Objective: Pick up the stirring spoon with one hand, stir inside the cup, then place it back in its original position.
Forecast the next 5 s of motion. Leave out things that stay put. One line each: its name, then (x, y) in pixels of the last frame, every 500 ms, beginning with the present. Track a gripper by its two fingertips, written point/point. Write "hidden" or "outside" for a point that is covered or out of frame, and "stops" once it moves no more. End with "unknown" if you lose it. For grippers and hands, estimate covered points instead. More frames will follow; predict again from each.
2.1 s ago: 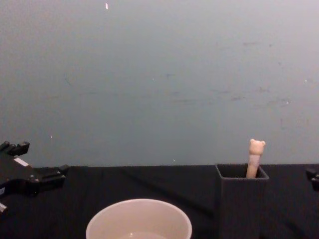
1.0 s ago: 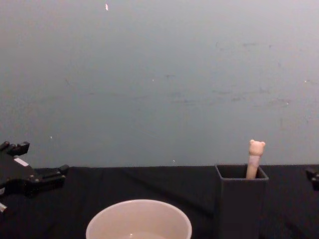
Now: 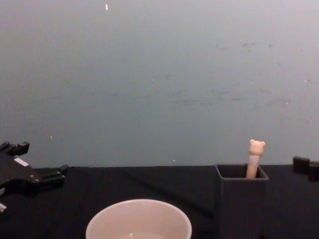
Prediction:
metal spoon with bear-shaped handle: (248, 192) (248, 192) (248, 192) (248, 192) (248, 192) (248, 192) (249, 192) (251, 192) (252, 192) (252, 185) (252, 173)
robot's right gripper: (296, 164)/outside (269, 162)/(297, 148) (253, 160)/(280, 147) (245, 159)/(272, 147) (244, 161)/(270, 149) (244, 161)/(270, 149) (248, 158)/(265, 150) (255, 155)/(261, 153) (255, 156)/(261, 153) (255, 154)/(261, 152) (258, 137)/(264, 136)

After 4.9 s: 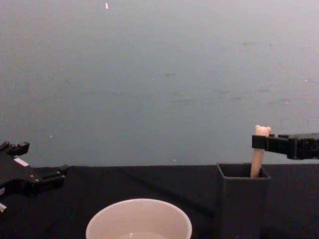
metal spoon with bear-shaped handle: (252, 179) (253, 147) (254, 117) (237, 108) (207, 113) (185, 124) (174, 145) (163, 166) (160, 170) (156, 172) (144, 189)
robot's right gripper: (257, 141)/(263, 140) (262, 108)/(268, 108) (267, 72)/(273, 73) (262, 54)/(268, 56) (225, 59)/(231, 60) (187, 81)/(194, 81) (169, 108)/(176, 107) (167, 123)/(175, 121) (167, 121)/(175, 120) (164, 119)/(171, 118) (143, 135)/(151, 133)

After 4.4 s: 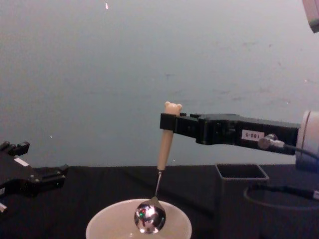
metal spoon with bear-shaped handle: (159, 169) (146, 186) (133, 202) (137, 203) (153, 196) (162, 202) (150, 211) (130, 206) (127, 202) (148, 200) (163, 202)
robot's right gripper: (165, 121)/(173, 119) (148, 128)/(156, 126) (130, 161)/(138, 158) (130, 164)/(138, 161) (154, 151)/(161, 148) (167, 155)/(174, 152) (144, 170)/(152, 166) (118, 161)/(126, 158) (126, 151)/(134, 149) (153, 149)/(160, 147) (163, 155)/(171, 153)

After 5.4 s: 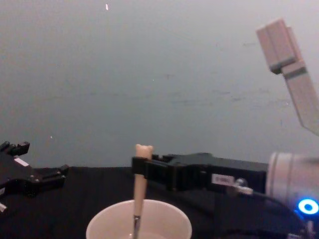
metal spoon with bear-shaped handle: (137, 213) (120, 205) (144, 190) (142, 201) (141, 212) (135, 202) (134, 194) (151, 191) (156, 186) (162, 163) (170, 131)
robot's right gripper: (137, 164)/(145, 161) (119, 158)/(127, 156) (144, 148)/(152, 146) (161, 154)/(168, 151) (140, 163)/(148, 160) (116, 153)/(125, 151) (133, 149)/(142, 147) (152, 152)/(160, 150) (160, 148)/(168, 145) (161, 118)/(169, 118) (178, 83)/(186, 84)

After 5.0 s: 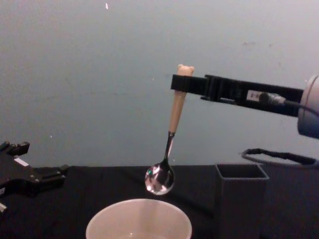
metal spoon with bear-shaped handle: (170, 131) (198, 113) (231, 106) (252, 111) (255, 126) (248, 151) (242, 174) (240, 187) (241, 194) (241, 194) (244, 193)
robot's right gripper: (178, 83)/(186, 84) (209, 65)/(217, 67) (242, 58)/(250, 60) (268, 65)/(275, 67) (267, 82)/(275, 84) (256, 108)/(264, 109) (248, 133)/(256, 133) (245, 147)/(253, 146) (244, 154)/(252, 154) (244, 155)/(252, 154) (240, 154)/(254, 153)

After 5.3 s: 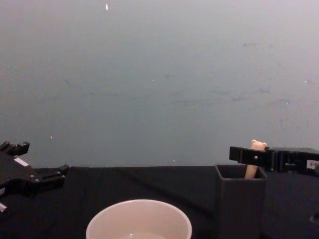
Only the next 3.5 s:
robot's right gripper: (235, 154)/(258, 152) (230, 153)/(264, 151) (268, 76)/(309, 77) (289, 137)/outside (288, 176)/outside (287, 174)/outside stops

